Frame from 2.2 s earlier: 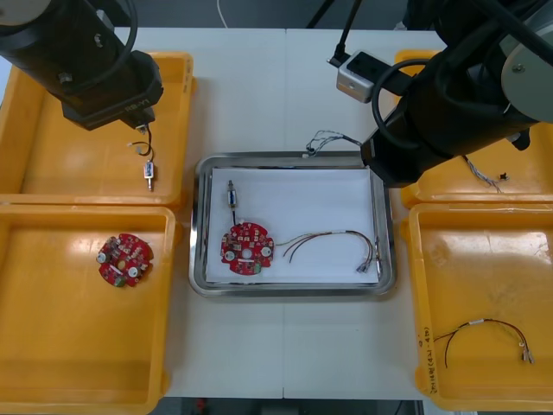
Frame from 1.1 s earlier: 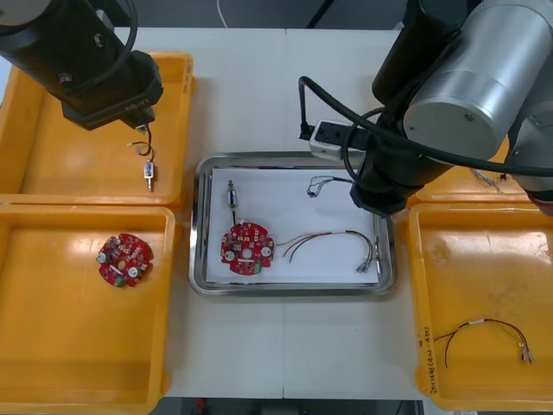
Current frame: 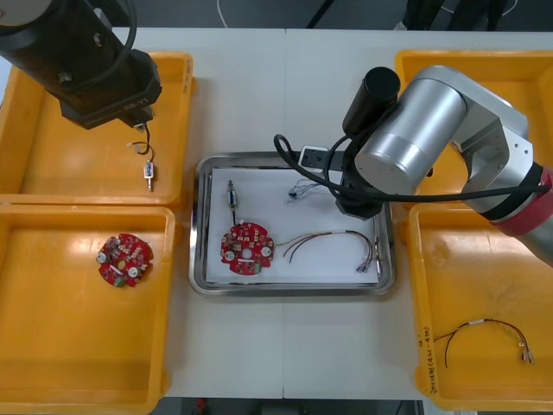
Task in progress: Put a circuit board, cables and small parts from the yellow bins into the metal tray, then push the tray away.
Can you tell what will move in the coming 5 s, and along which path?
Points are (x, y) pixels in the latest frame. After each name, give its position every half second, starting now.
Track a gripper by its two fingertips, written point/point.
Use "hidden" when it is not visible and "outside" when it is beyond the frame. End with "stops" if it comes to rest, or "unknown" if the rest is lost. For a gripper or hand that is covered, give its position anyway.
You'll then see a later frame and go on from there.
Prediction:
grey wire bundle: (322, 195) (315, 204) stops
small solenoid with wire: (141, 130) (141, 130) (141, 130) (142, 131) (172, 148) (215, 168) (243, 188) (244, 192) (245, 197) stops
robot's left gripper: (146, 119)/(138, 123) (146, 119)/(137, 123) (146, 119)/(137, 123) (146, 119)/(138, 123) (176, 137)/(167, 140) (221, 154)/(213, 156) (250, 176)/(242, 177) (254, 185)/(246, 187) (261, 192)/(242, 194) (263, 192)/(237, 195) (243, 166)/(215, 172)
robot's right gripper: (350, 192)/(350, 191) (340, 213)/(343, 196) (344, 219)/(349, 193) (367, 203)/(375, 175) (369, 163)/(388, 139) (440, 169)/(466, 153) (520, 186)/(551, 180) outside (551, 226)/outside stops

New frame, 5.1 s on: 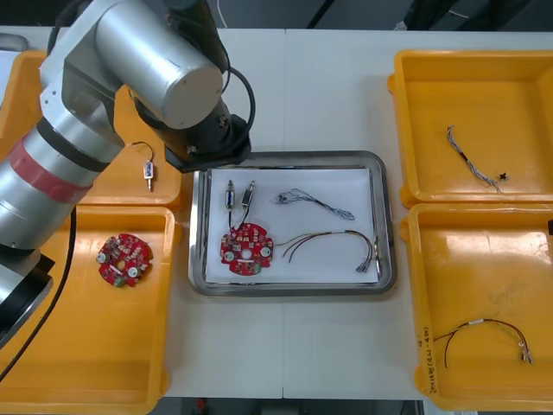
robot's left gripper: (236, 162)/(208, 168) (192, 143)/(161, 151) (143, 145)/(111, 155) (86, 166)/(53, 175) (46, 203)/(11, 207) (31, 222)/outside (31, 226)/outside stops
robot's right gripper: (550, 229)/outside (542, 229)/outside (513, 235)/(544, 229) (445, 228)/(469, 212) (382, 240)/(400, 215) (334, 273)/(343, 241) (298, 282)/(298, 250) (295, 299)/(292, 268) (297, 304)/(294, 274) (299, 302)/(295, 273) (293, 296)/(291, 268)

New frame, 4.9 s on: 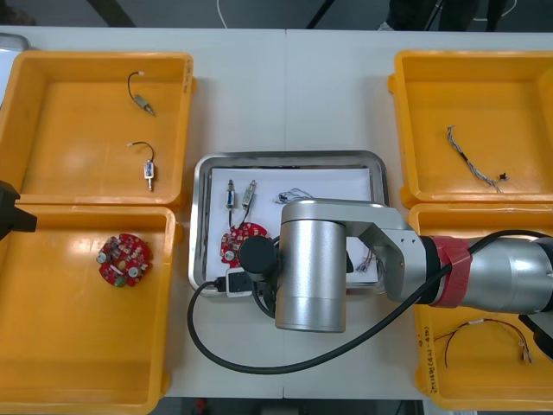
grey wire bundle: (315, 204) (314, 199) (312, 195) (314, 182) hidden hidden hidden hidden hidden hidden hidden
small solenoid with wire: (248, 199) (247, 197) (245, 196) (248, 184) (254, 163) (256, 144) (256, 127) (255, 113) (254, 101) (252, 90) (250, 81)
metal tray: (292, 223) (291, 219) (290, 215) (293, 202) (298, 181) (299, 161) (296, 143) (294, 129) (290, 117) (288, 105) (287, 94)
red circuit board: (247, 249) (247, 246) (248, 244) (251, 230) (256, 208) (256, 186) (253, 166) hidden hidden hidden (246, 112)
small solenoid with wire: (230, 200) (229, 198) (228, 197) (231, 185) (237, 164) (240, 145) (240, 127) (240, 112) (239, 99) (238, 88) (235, 80)
red, black and yellow cable: (327, 246) (327, 241) (327, 236) (329, 223) (332, 203) (332, 184) (329, 167) (327, 153) (324, 141) (322, 129) (320, 117)
robot's right gripper: (293, 297)/(290, 268) (293, 289)/(292, 277) (294, 288)/(294, 279) (300, 271)/(300, 263) (304, 246)/(304, 239) (299, 228)/(299, 221) (298, 204)/(298, 198) (294, 189)/(294, 183) (294, 173)/(294, 167) (285, 158)/(286, 152) (285, 145)/(285, 140)

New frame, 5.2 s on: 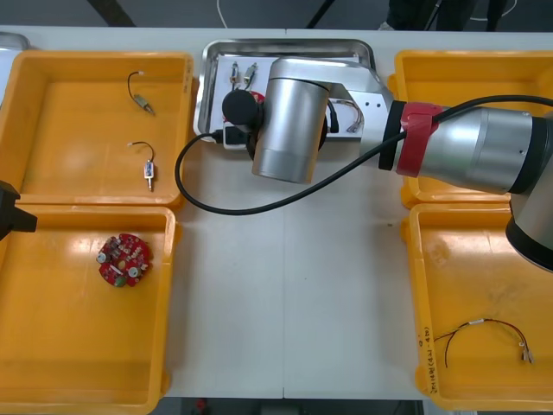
robot's right gripper: (287, 142)/(287, 136) (290, 136)/(290, 130) (292, 140)/(293, 123) (299, 151)/(301, 125) (309, 154)/(320, 126) (316, 159)/(339, 136) (384, 165)/(414, 159) (458, 163)/(490, 165) (525, 197)/outside (531, 222)/outside (533, 223)/outside

